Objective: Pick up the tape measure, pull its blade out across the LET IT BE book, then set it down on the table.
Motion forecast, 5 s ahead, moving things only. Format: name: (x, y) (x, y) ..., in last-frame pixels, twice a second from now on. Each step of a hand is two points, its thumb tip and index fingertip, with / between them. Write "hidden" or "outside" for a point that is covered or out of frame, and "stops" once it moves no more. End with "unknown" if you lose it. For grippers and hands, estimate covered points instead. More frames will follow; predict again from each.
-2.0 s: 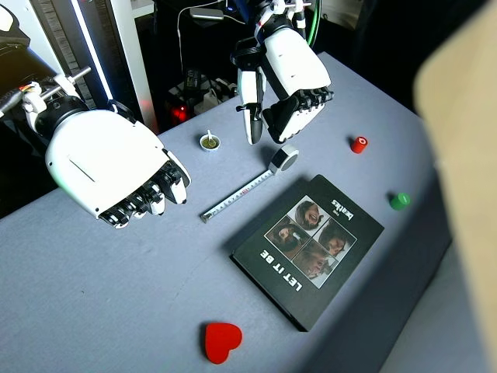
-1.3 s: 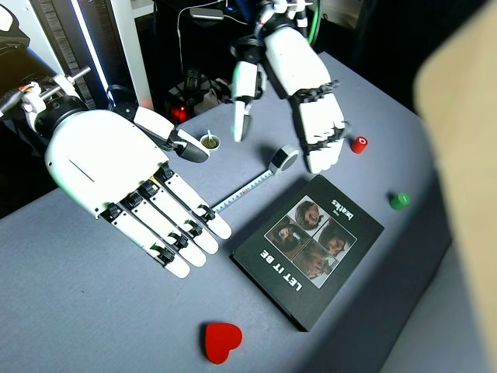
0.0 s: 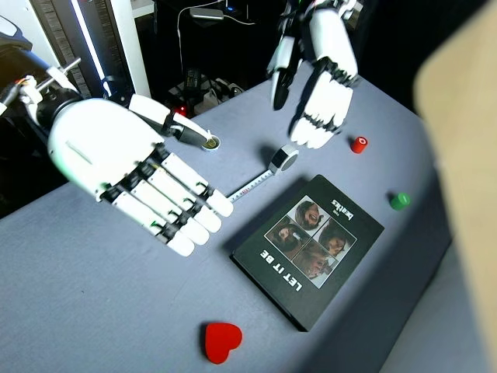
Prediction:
grey tape measure: (283, 159) (283, 159) (283, 159) (283, 159) (283, 159) (283, 159) (283, 159) (283, 159) (283, 158) (283, 158) (279, 150)
miniature white cup with spoon: (210, 143) (210, 143) (210, 143) (210, 143) (210, 143) (210, 143) (210, 143) (210, 143) (210, 143) (210, 143) (210, 128)
right robot hand: (276, 108)/(294, 140) (270, 124)/(279, 159) (272, 131)/(276, 165) (272, 133)/(276, 165) (270, 136)/(276, 164) (272, 141)/(276, 167) (274, 146)/(277, 170) (277, 150)/(283, 176) (278, 151)/(284, 176) (280, 152)/(284, 176) (283, 141)/(278, 164)

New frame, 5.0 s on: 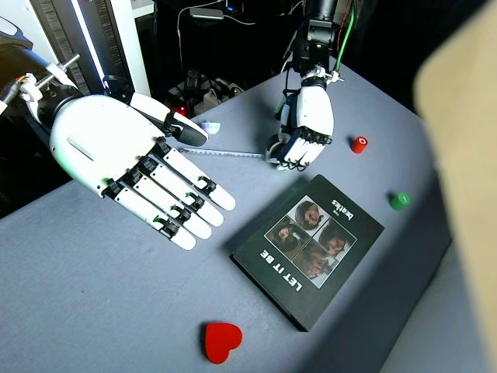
grey tape measure: (279, 150) (297, 146) (327, 143) (353, 139) (360, 132) (363, 124) (348, 132) (340, 139) (340, 141) stops
left robot hand: (206, 141)/(233, 207) (207, 137)/(236, 202) (238, 137)/(279, 201) (263, 161)/(302, 210) (268, 174)/(300, 215) (268, 183)/(294, 217) (290, 183)/(318, 205) (299, 187)/(329, 200) (296, 194)/(325, 204) (291, 201)/(318, 210) (288, 205)/(312, 214)
right robot hand: (283, 141)/(278, 164) (303, 134)/(292, 162) (330, 129)/(323, 161) (353, 122)/(345, 159) (355, 119)/(357, 151) (350, 118)/(367, 142) (335, 127)/(352, 151) (327, 135)/(343, 159) (327, 138)/(343, 162) stops

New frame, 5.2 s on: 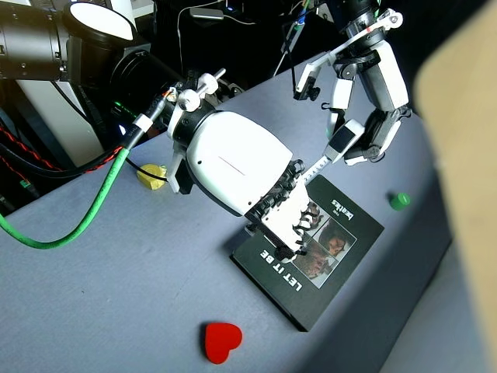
left robot hand: (287, 205)/(311, 214) (287, 206)/(305, 213) (285, 206)/(298, 213) (277, 206)/(292, 216) (269, 207)/(286, 220) (260, 216)/(277, 231) (246, 242)/(267, 261) (232, 269)/(257, 293) (222, 288)/(249, 317) (229, 279)/(255, 307) (226, 273)/(257, 310)

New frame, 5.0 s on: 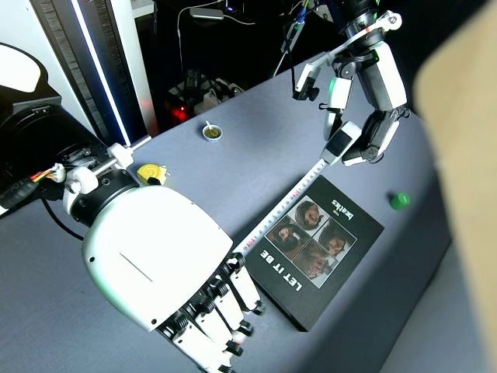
grey tape measure: (341, 143) (341, 143) (350, 147) (355, 159) (360, 166) (365, 167) (368, 167) (367, 166) (364, 167) (363, 167) (358, 157)
left robot hand: (225, 272)/(257, 310) (239, 227)/(285, 290) (264, 153)/(315, 235) (260, 159)/(312, 242) (249, 154)/(295, 235) (224, 146)/(259, 220) (214, 143)/(245, 213) (213, 140)/(243, 209) stops
right robot hand: (328, 138)/(345, 162) (328, 138)/(345, 162) (338, 142)/(354, 165) (342, 154)/(358, 177) (348, 161)/(363, 182) (353, 162)/(368, 183) (356, 161)/(372, 182) (354, 161)/(370, 181) (351, 162)/(366, 182) (351, 162)/(365, 182) (347, 152)/(361, 174)

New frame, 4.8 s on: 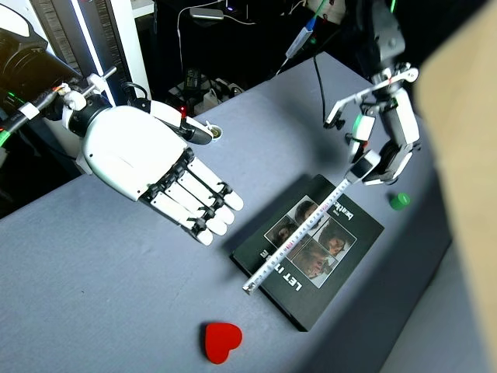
grey tape measure: (363, 167) (351, 142) (330, 131) (309, 138) (305, 145) (304, 147) (307, 152) (301, 161) (304, 164) stops
left robot hand: (211, 139)/(241, 207) (211, 140)/(240, 207) (210, 139)/(240, 207) (210, 139)/(239, 207) (210, 139)/(239, 207) (210, 139)/(239, 207) (210, 138)/(239, 206) (210, 138)/(239, 206) (211, 137)/(240, 204) (206, 148)/(227, 196) (202, 162)/(212, 181)
right robot hand: (352, 162)/(366, 183) (340, 138)/(354, 160) (320, 126)/(334, 148) (300, 133)/(312, 153) (295, 140)/(308, 160) (295, 141)/(308, 161) (296, 145)/(312, 166) (304, 148)/(322, 169) (331, 147)/(357, 170) (348, 142)/(374, 152) (314, 134)/(332, 121)

